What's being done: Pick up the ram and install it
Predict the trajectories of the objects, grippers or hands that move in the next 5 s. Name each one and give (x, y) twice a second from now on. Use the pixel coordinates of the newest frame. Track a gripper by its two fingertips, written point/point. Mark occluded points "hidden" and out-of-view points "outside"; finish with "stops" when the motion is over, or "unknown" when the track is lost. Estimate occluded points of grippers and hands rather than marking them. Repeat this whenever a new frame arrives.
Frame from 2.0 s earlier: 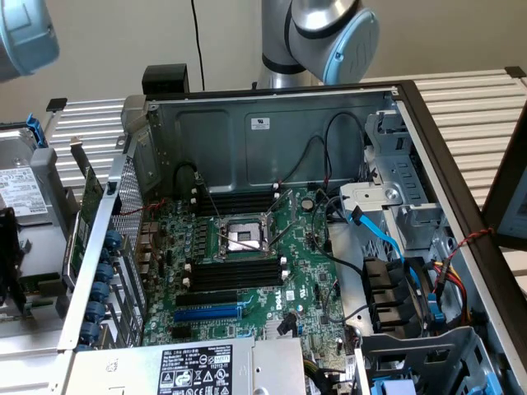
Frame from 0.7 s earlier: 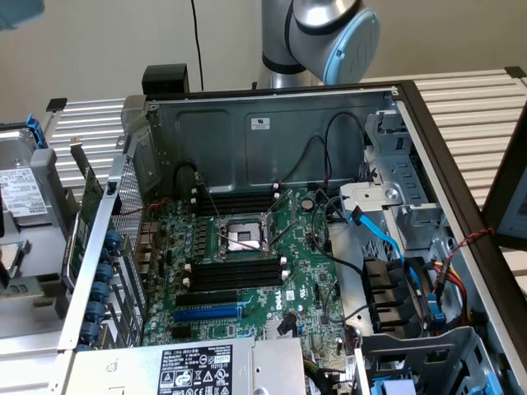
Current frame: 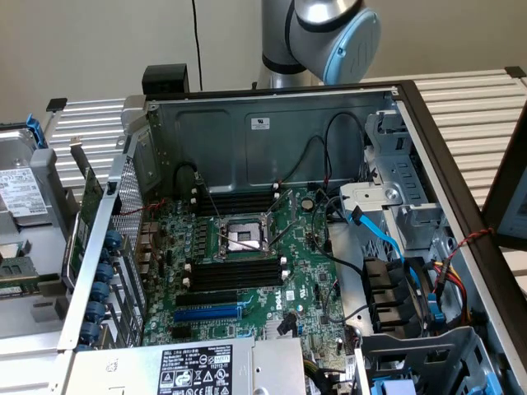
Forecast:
green RAM stick: (0, 269) (0, 253) (0, 236) (0, 218) (0, 198) (7, 182) (18, 167) (29, 153) (40, 139) (56, 135) (75, 134)
black robot gripper: outside outside outside outside (1, 188)/(2, 183) (9, 180)/(11, 174) (23, 166)/(25, 160) (37, 151)/(39, 146) (52, 137)/(53, 131) (69, 133)/(71, 127) (88, 131)/(90, 125)

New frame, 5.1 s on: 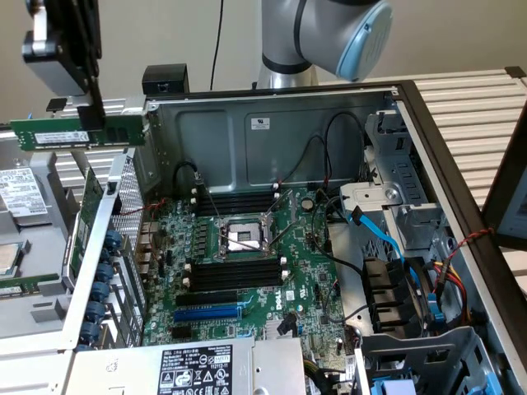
green RAM stick: (78, 133) (99, 132) (121, 129) (143, 125) (161, 121) (178, 117) (193, 116) (200, 122) (207, 129) (211, 137) (212, 144)
black robot gripper: (92, 131)/(94, 125) (114, 128)/(115, 123) (136, 126)/(137, 120) (158, 123)/(159, 117) (175, 119)/(176, 114) (193, 116)/(193, 110) (208, 115)/(208, 109) (215, 121)/(215, 115) (222, 127)/(222, 122) (226, 135)/(226, 129) (227, 142)/(227, 136)

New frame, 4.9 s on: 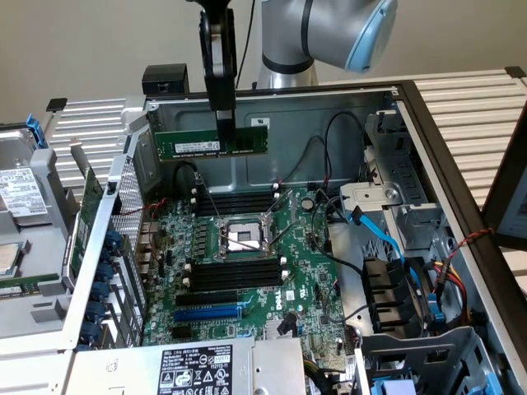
green RAM stick: (212, 143) (213, 145) (214, 147) (216, 150) (218, 152) (219, 155) (221, 159) (222, 162) (223, 163) (224, 165) (224, 169)
black robot gripper: (226, 142)/(226, 136) (227, 144)/(227, 138) (229, 146)/(229, 140) (230, 148)/(230, 142) (232, 150)/(232, 144) (233, 154)/(233, 148) (234, 157)/(234, 152) (235, 160)/(235, 154) (236, 162)/(236, 156) (237, 164)/(237, 158) (237, 167)/(237, 161)

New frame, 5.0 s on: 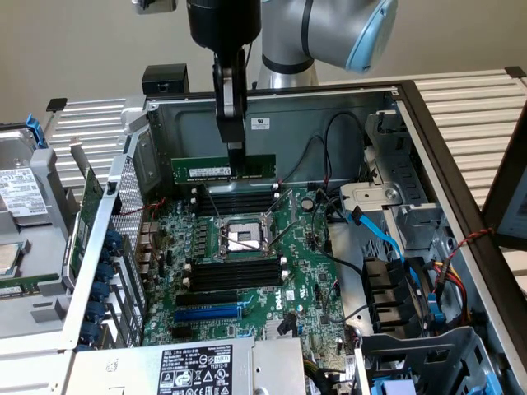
green RAM stick: (224, 169) (225, 174) (226, 179) (227, 185) (229, 193) (231, 202) (232, 211) (233, 225) (234, 239) (235, 248) (235, 250)
black robot gripper: (237, 167)/(237, 161) (238, 172)/(238, 166) (239, 177)/(239, 171) (240, 183)/(240, 177) (242, 191)/(242, 185) (244, 200)/(244, 194) (244, 210)/(244, 204) (245, 223)/(245, 218) (246, 237)/(246, 231) (247, 246)/(247, 240) (247, 249)/(247, 243)

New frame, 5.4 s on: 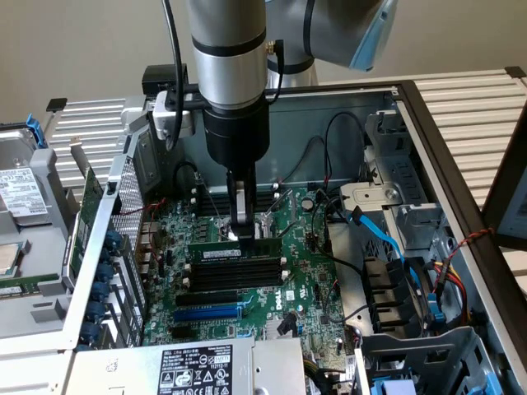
green RAM stick: (236, 251) (236, 253) (236, 254) (236, 256) (236, 258) (236, 259) (236, 261) (236, 263) stops
black robot gripper: (247, 249)/(247, 244) (247, 251)/(247, 245) (247, 253)/(247, 247) (247, 254)/(247, 249) (247, 256)/(247, 250) (248, 258)/(248, 252) (248, 259)/(248, 253) (248, 261)/(248, 255) stops

